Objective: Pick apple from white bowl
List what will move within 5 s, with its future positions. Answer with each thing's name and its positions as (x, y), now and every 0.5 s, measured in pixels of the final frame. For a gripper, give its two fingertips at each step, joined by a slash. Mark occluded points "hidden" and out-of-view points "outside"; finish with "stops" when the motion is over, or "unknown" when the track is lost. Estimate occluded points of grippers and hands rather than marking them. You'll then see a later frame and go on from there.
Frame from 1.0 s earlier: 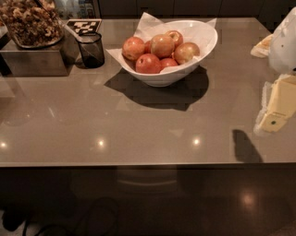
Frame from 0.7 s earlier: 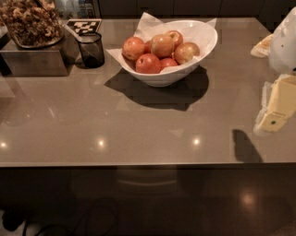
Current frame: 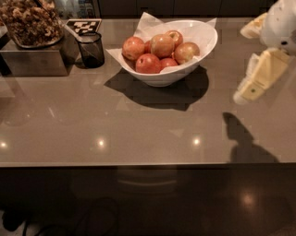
robot gripper: (238, 100)/(242, 32) (222, 81)/(230, 25) (213, 72)/(223, 26) (208, 68)/(218, 31) (203, 64)/(214, 35) (189, 53)/(200, 27) (175, 43)/(186, 18) (177, 49)/(188, 24) (181, 59)/(191, 33) (178, 65)/(188, 41) (178, 67)/(188, 45)

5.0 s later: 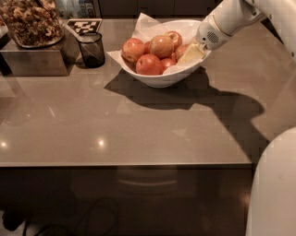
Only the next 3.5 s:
red-yellow apple: (187, 55) (188, 55) (188, 56) (189, 56) (182, 48) (176, 38) (173, 31) (204, 23)
robot gripper: (178, 67)/(188, 45) (177, 66)/(187, 46) (178, 65)/(187, 47) (179, 65)/(189, 47) (173, 57)/(183, 38) (168, 46)/(177, 28) (166, 37)/(174, 19) (194, 29)/(202, 10)

